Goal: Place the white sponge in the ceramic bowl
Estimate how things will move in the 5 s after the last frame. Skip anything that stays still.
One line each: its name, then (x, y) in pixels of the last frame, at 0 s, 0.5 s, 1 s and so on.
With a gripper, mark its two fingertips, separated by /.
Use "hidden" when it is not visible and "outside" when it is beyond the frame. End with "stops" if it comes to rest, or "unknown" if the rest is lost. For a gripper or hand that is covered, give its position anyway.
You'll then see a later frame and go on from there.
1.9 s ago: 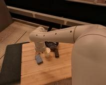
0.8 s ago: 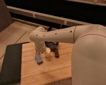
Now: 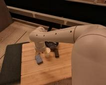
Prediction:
robot's right gripper: (37, 56)/(47, 55) (33, 55)/(43, 52) (31, 57)/(41, 52) (31, 56)/(41, 52) (33, 58)/(42, 54) (33, 60)/(42, 55) (34, 60)/(42, 56) (33, 62)/(41, 58) (34, 62)/(42, 58) (34, 63)/(41, 59) (37, 61)/(39, 61)

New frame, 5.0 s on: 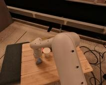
blue-gray sponge: (39, 60) (35, 55) (36, 51) (37, 48) (39, 45) (43, 42) (48, 40) (50, 41) (51, 42) (52, 44) (52, 44)
robot's right gripper: (37, 61)/(39, 61) (34, 55)/(35, 55) (34, 49)/(35, 48) (37, 46)/(37, 45) (37, 45)/(38, 45) (44, 39)/(45, 38) (48, 39)/(49, 39) (49, 40)/(50, 40) (50, 42)/(51, 42) (48, 43)/(53, 43) (48, 43)/(53, 43)

